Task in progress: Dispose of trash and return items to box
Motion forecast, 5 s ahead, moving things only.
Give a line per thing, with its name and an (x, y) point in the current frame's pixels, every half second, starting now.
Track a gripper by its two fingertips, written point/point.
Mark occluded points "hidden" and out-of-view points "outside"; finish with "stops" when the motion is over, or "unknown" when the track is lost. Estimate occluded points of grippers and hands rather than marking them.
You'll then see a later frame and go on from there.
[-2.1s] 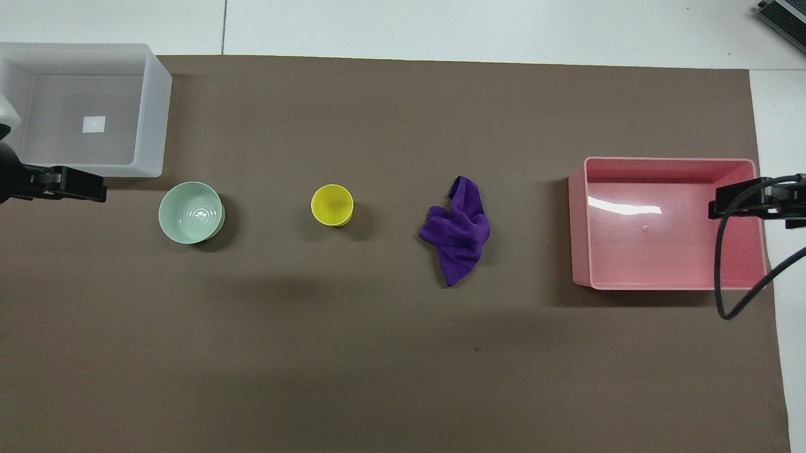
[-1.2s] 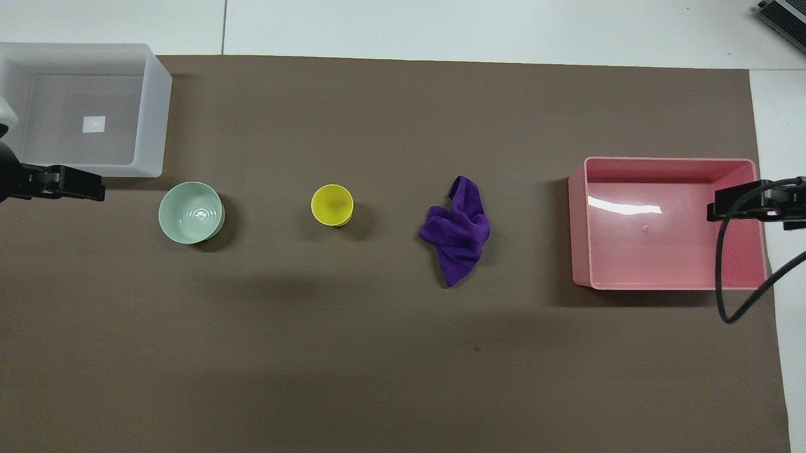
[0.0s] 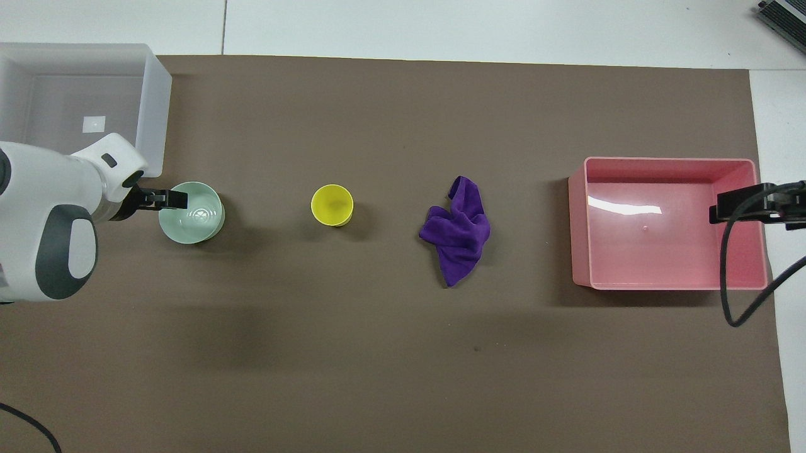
pale green bowl: (191, 213) (191, 213) (186, 200) (152, 161) (102, 115) (83, 99) (89, 108) (92, 112) (92, 112) hidden (92, 112)
robot's left gripper: (179, 200)/(131, 200) (184, 204)/(144, 205) (169, 203)/(168, 203) (119, 159)/(118, 159) (66, 117)/(64, 118) (40, 103)/(38, 103) (57, 114)/(55, 115) (66, 108)/(46, 113) (83, 83)/(31, 91) (209, 130)/(156, 128) (307, 175)/(260, 171)
robot's right gripper: (788, 221)/(716, 215) (787, 221)/(715, 216) (786, 224)/(714, 218) (785, 224)/(714, 218) (774, 211)/(703, 207) (662, 181)/(599, 175) (560, 182)/(507, 180) (508, 207)/(462, 208) (496, 217)/(452, 219) (484, 224)/(451, 227) (462, 229)/(459, 230)

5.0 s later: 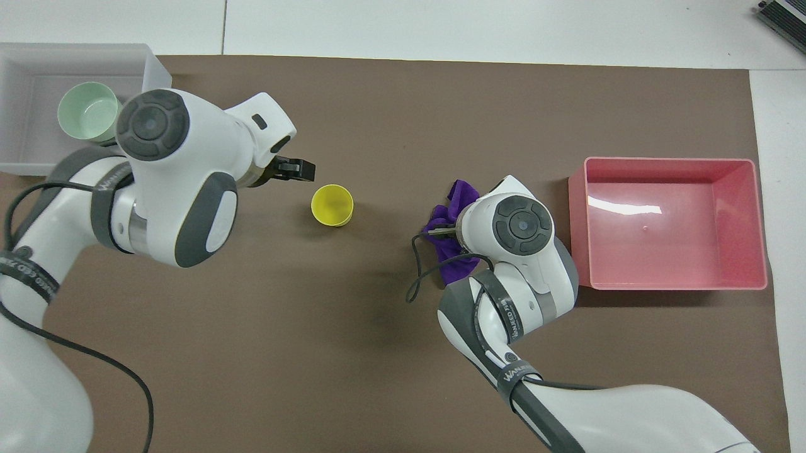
yellow cup: (332, 205) (332, 205) (304, 192) (209, 148) (106, 108) (74, 107) (84, 116) stops
purple cloth: (458, 232) (479, 232) (512, 226) (579, 218) (667, 214) (689, 224) (658, 232) (649, 232) stops
robot's left gripper: (303, 173)/(255, 168) (327, 205)/(303, 202) (305, 194)/(303, 193) (191, 146)/(190, 146) (77, 105)/(75, 105) (53, 111)/(51, 111) (68, 120)/(67, 120) (75, 116)/(60, 120) (83, 101)/(40, 109) (108, 105)/(52, 104) (139, 154)/(79, 146)
robot's right gripper: (462, 230)/(458, 230) (484, 215)/(480, 215) (524, 208)/(519, 207) (598, 196)/(593, 195) (699, 197)/(695, 196) (707, 207)/(703, 206) (671, 221)/(667, 220) (666, 223)/(652, 223) (693, 211)/(645, 208) (695, 212)/(641, 205) (736, 221)/(672, 212)

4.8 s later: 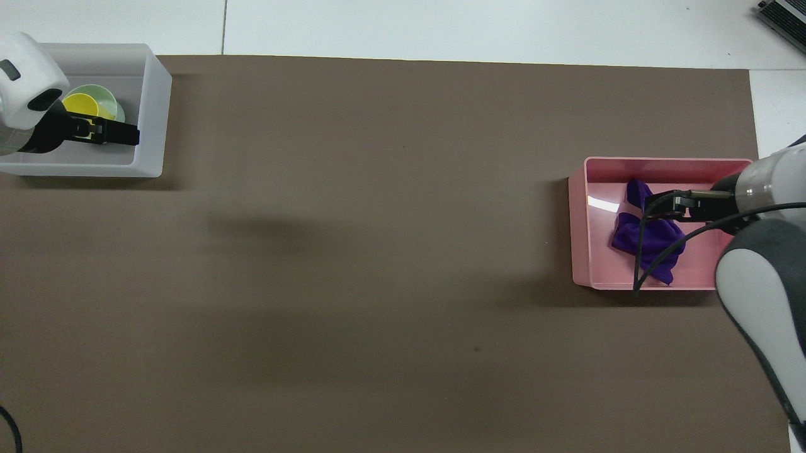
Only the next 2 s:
robot's left gripper: (131, 135)/(72, 128) (135, 188)/(72, 179) (114, 186)/(46, 176) (115, 199)/(48, 191) (113, 200)/(47, 193)
robot's right gripper: (708, 221)/(649, 214) (788, 223)/(715, 215) (803, 228)/(728, 221) (794, 233)/(721, 229) (795, 234)/(722, 232)

